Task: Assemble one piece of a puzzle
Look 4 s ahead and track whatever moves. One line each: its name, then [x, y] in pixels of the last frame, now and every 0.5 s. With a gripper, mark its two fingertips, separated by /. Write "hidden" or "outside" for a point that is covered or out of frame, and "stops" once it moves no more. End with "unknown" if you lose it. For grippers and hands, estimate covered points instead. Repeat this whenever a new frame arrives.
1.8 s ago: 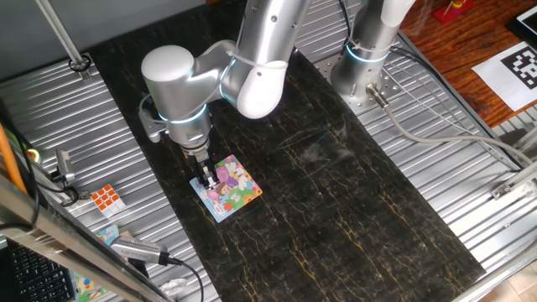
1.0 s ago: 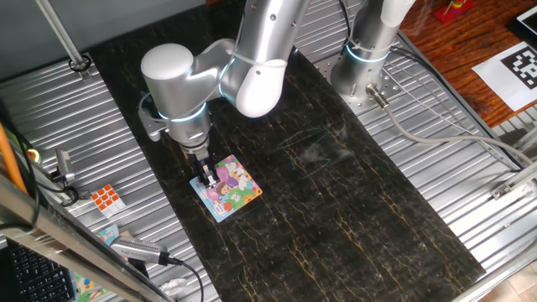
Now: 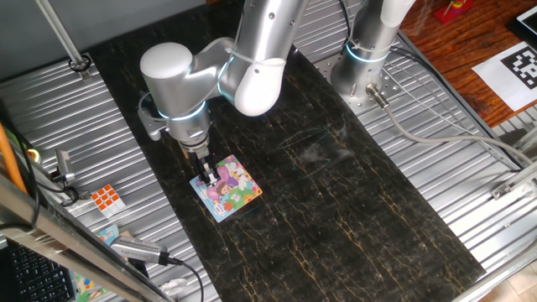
gripper: [211, 187]/[211, 187] [211, 185]/[211, 185] [210, 183]/[210, 183] [209, 184]/[209, 184] [209, 185]/[209, 185] [209, 184]/[209, 184] [209, 181]/[209, 181] [214, 173]/[210, 169] [216, 168]/[216, 168]

